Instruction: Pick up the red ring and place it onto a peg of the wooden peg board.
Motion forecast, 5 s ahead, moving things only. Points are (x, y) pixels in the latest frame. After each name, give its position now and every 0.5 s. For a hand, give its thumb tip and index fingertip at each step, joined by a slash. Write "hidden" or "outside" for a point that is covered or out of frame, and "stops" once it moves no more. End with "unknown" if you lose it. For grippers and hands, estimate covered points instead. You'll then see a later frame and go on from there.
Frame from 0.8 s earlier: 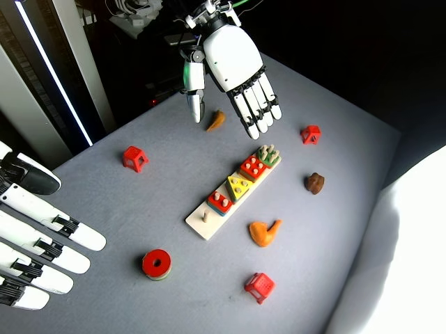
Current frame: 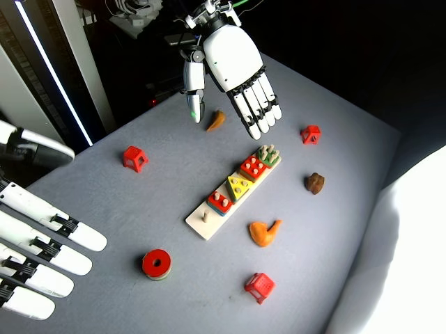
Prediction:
left robot hand: (71, 157)/(103, 244) (100, 201)/(132, 266) (125, 237)/(156, 283) (141, 252)/(169, 284) (146, 255)/(171, 276) (145, 256)/(169, 274) (145, 256)/(168, 272) (161, 239)/(183, 253) (181, 217)/(203, 229) (199, 198)/(221, 209) (202, 200)/(224, 210)

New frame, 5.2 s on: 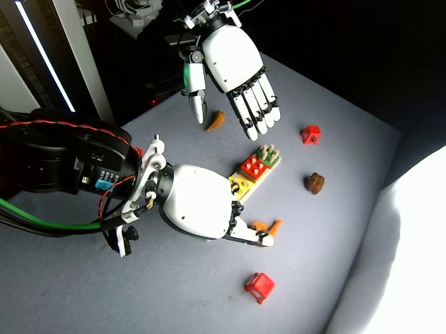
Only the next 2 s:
left robot hand: (201, 203)/(223, 213) (201, 182)/(247, 216) (164, 177)/(215, 223) (108, 188)/(127, 225) (81, 186)/(85, 210)

